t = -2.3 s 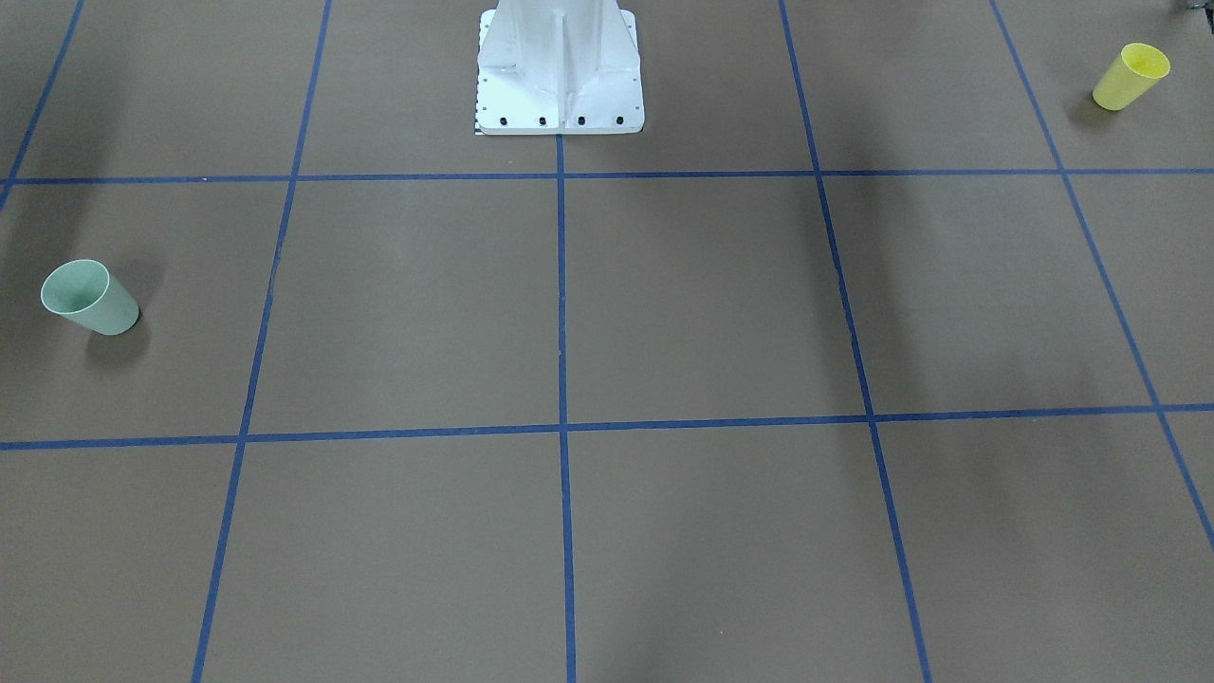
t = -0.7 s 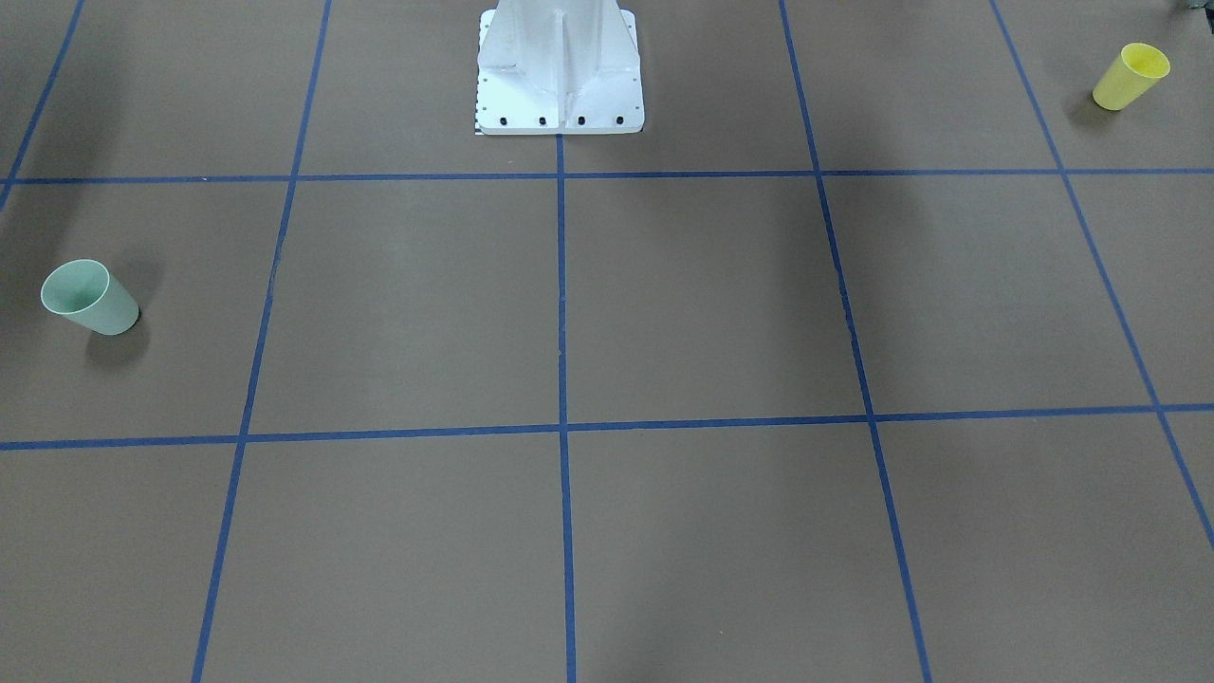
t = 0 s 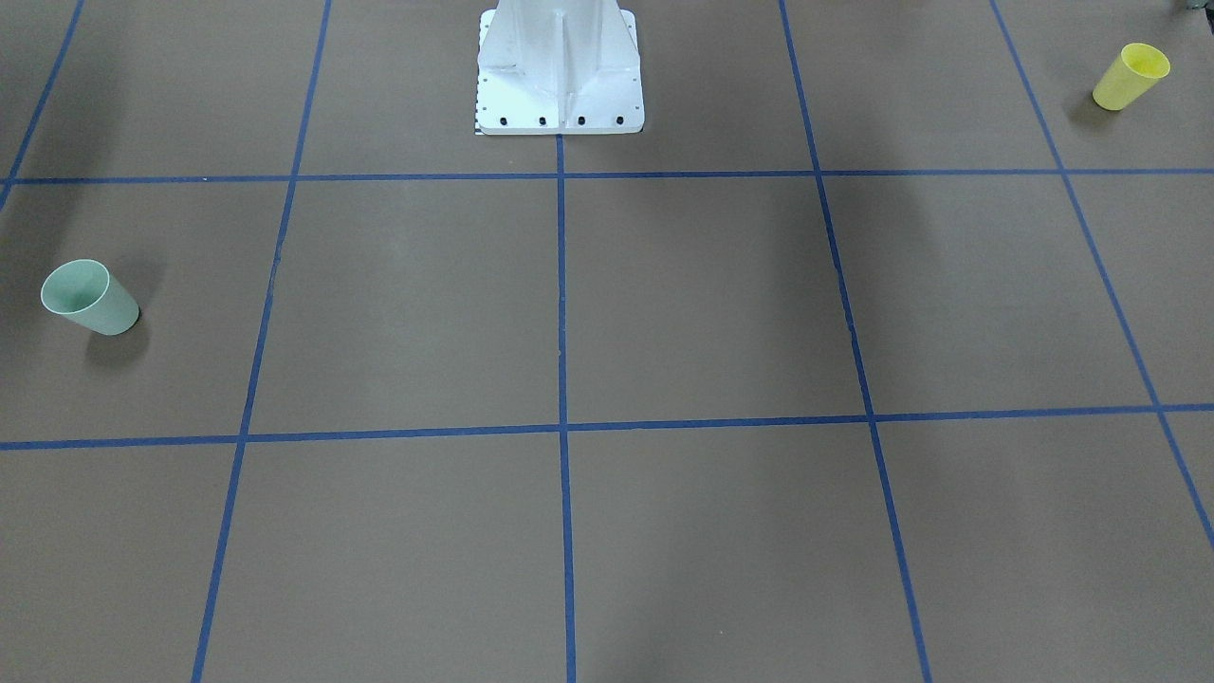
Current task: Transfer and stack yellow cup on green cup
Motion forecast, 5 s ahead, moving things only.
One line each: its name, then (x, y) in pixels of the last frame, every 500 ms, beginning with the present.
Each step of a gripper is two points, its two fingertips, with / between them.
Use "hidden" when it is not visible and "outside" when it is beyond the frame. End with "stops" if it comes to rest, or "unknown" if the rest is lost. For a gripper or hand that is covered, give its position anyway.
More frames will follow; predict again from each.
robot's left gripper: outside outside outside outside outside outside outside outside (1147, 63)/(1192, 108) (1126, 88)/(1181, 118) (1126, 82)/(1179, 111)

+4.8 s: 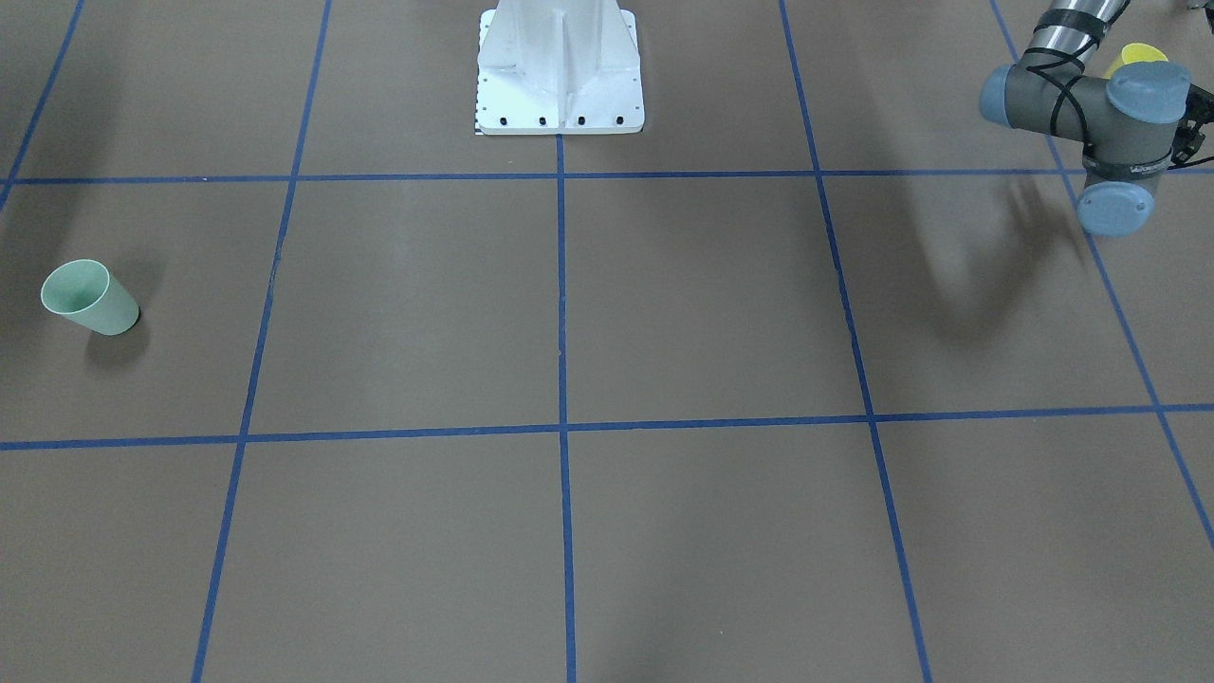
yellow cup: (1131, 76) (1131, 76) (1131, 76) (1131, 76) (1131, 75) (1131, 75) (1131, 74) (1134, 69) (1138, 63) (1150, 39) (1165, 8)
robot's left gripper: (1127, 88)/(1181, 117) (1125, 71)/(1174, 100) (1118, 66)/(1163, 95) (1118, 68)/(1162, 96) (1099, 65)/(1142, 90) (1098, 61)/(1141, 83) (1104, 58)/(1148, 79) (1109, 56)/(1151, 75) (1114, 56)/(1145, 71) (1129, 28)/(1159, 48) outside

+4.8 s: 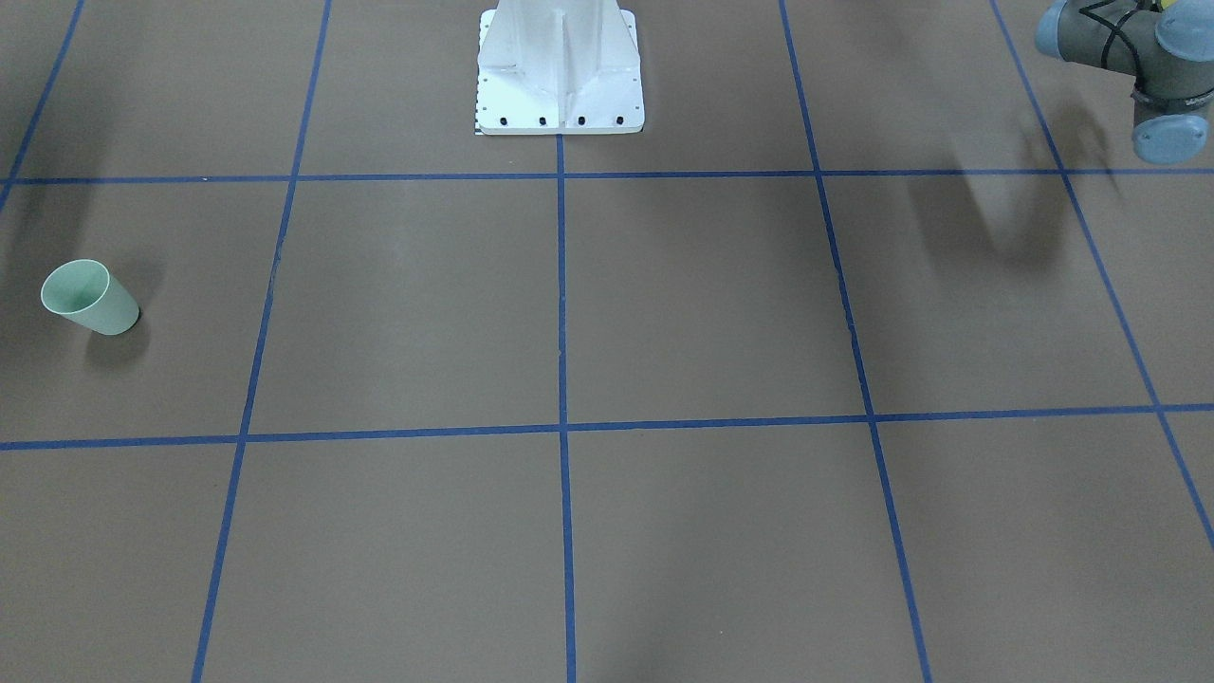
yellow cup: (1165, 8) hidden hidden hidden hidden hidden hidden (1131, 261) (1008, 213) (885, 196) (764, 189)
robot's left gripper: outside/(1199, 15) outside outside outside outside outside outside/(1179, 311) (1088, 279)/(1031, 230) (998, 258)/(953, 203) (844, 249)/(817, 196) (713, 229)/(699, 178)
robot's right gripper: outside outside outside outside outside outside outside outside outside (5, 279)/outside (300, 218)/(224, 262)

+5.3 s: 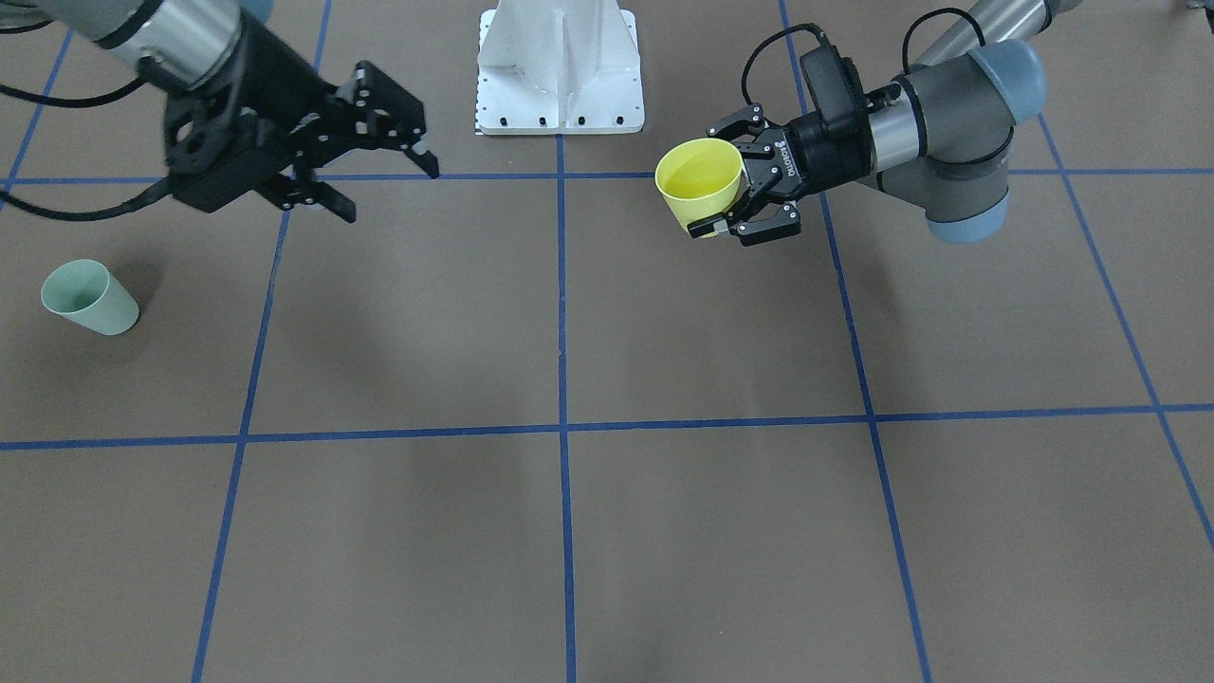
yellow cup: (700, 186) (695, 190) (690, 195) (684, 196) (679, 193) (675, 193) (676, 193) (677, 193) (649, 209) (618, 227) (555, 253)
robot's left gripper: (687, 228)/(673, 177) (674, 233)/(660, 181) (673, 238)/(659, 186) (672, 237)/(658, 186) (666, 234)/(653, 183) (663, 235)/(649, 184) (662, 235)/(648, 184) (659, 232)/(645, 180) (662, 241)/(644, 172) (667, 248)/(648, 180) (708, 284)/(675, 217)
robot's right gripper: (438, 175)/(362, 216) (601, 139)/(524, 174) (661, 156)/(582, 185) (670, 176)/(591, 201) (674, 194)/(597, 217) (669, 202)/(614, 218) (654, 208)/(636, 214) (646, 211)/(641, 213) (644, 207)/(640, 208) (585, 239)/(582, 239) (471, 311)/(468, 311)

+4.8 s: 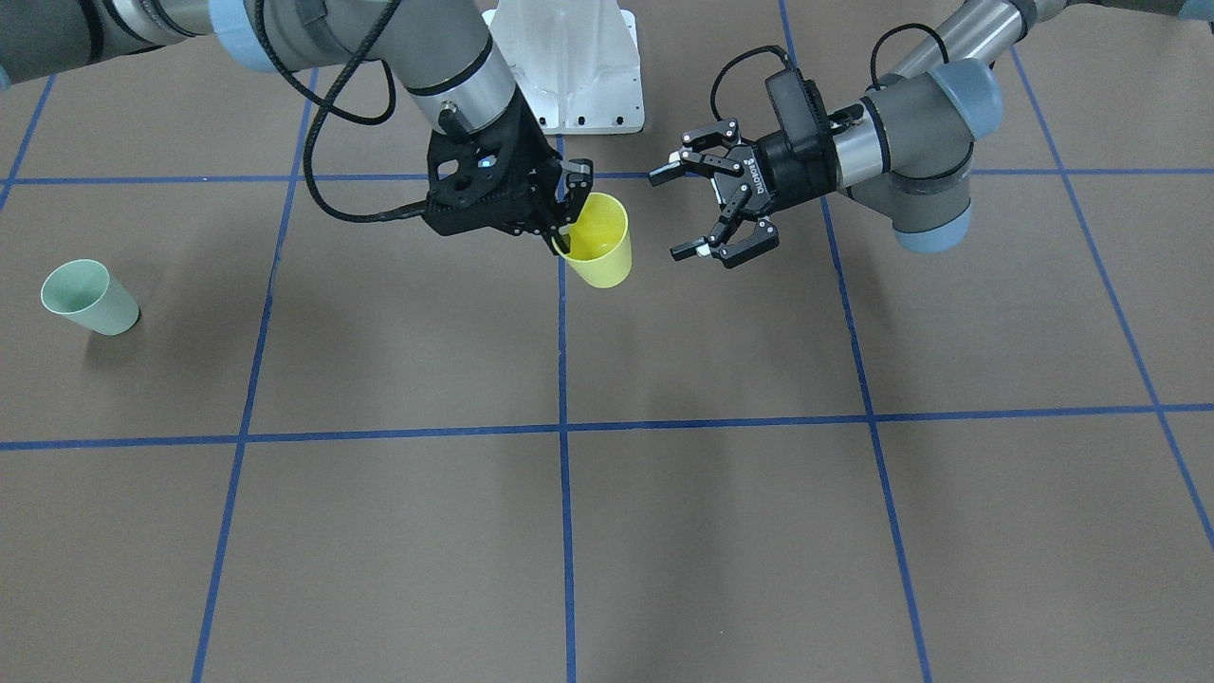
yellow cup: (598, 239) (469, 282) (341, 325) (212, 368) (151, 342) (100, 306) (49, 269) (41, 262) (49, 264) (56, 267) (64, 273)
robot's left gripper: (683, 265)/(658, 197) (808, 344)/(757, 285) (1006, 395)/(935, 360) outside/(1141, 345) outside outside outside outside stops
robot's right gripper: (515, 284)/(511, 284) (379, 356)/(376, 356) (305, 378)/(301, 379) (190, 382)/(186, 382) (45, 356)/(41, 357) outside outside (11, 265)/(8, 266) (17, 268)/(13, 269) (26, 274)/(22, 275) (41, 277)/(30, 280)

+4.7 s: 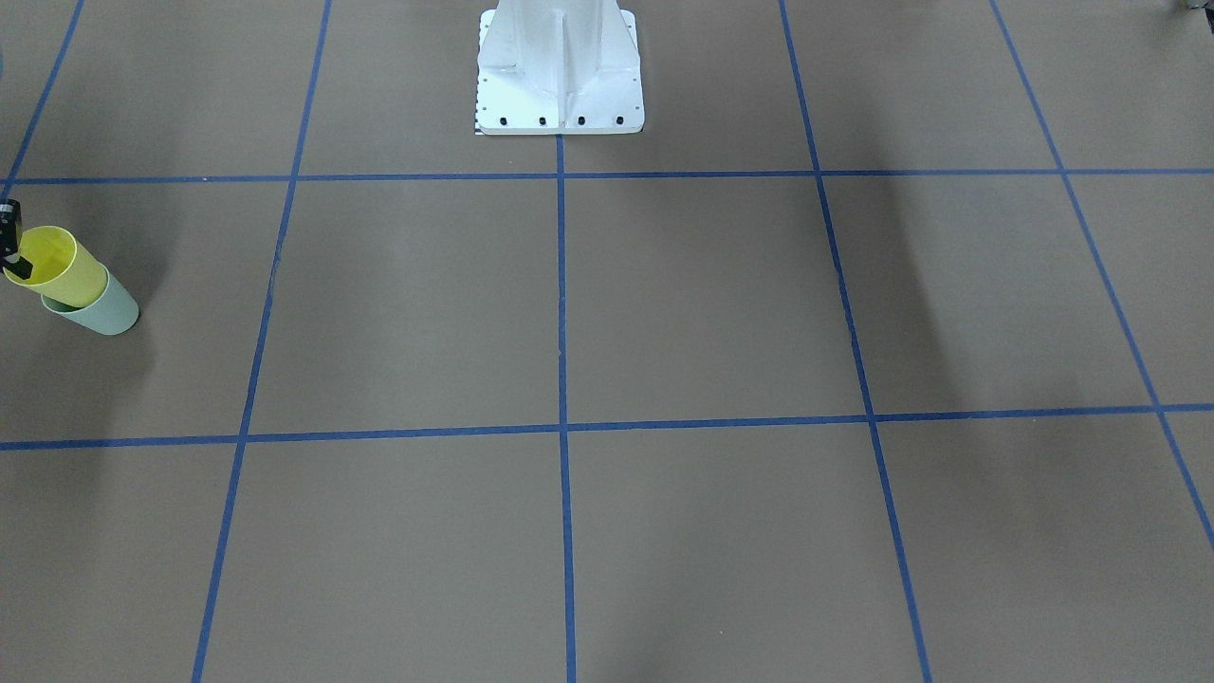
yellow cup: (59, 268) (67, 277) (76, 286) stops
robot's right gripper: (32, 276)/(29, 277) (55, 277)/(19, 285) (32, 285)/outside outside outside stops

